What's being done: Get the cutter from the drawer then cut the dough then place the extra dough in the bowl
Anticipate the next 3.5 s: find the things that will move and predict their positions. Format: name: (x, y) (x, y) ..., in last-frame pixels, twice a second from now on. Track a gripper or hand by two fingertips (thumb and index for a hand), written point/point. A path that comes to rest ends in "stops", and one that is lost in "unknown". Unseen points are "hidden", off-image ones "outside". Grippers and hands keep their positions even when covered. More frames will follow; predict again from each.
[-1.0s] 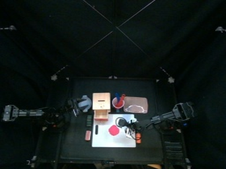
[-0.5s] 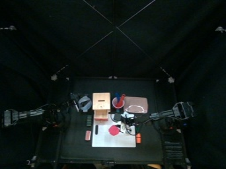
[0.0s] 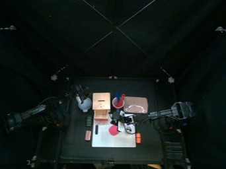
hand on the left: outside (65, 166)/(67, 160) (76, 161)/(69, 152) (79, 162)/(73, 152) (81, 164)/(76, 154) (82, 165)/(78, 155) (82, 166)/(79, 156) (83, 167)/(80, 156)
robot's left gripper: (88, 89)/(91, 96) (94, 80)/(97, 87) (101, 80)/(102, 82) (101, 83)/(101, 85) (104, 88)/(104, 89) (105, 90)/(104, 91) (105, 92)/(105, 93) (105, 92)/(105, 93)
robot's right gripper: (111, 125)/(111, 121) (108, 126)/(108, 124) (107, 127)/(107, 126) (103, 129)/(103, 128) (99, 130)/(99, 129) (99, 126)/(99, 126) (99, 124)/(99, 123) (99, 121)/(99, 120)

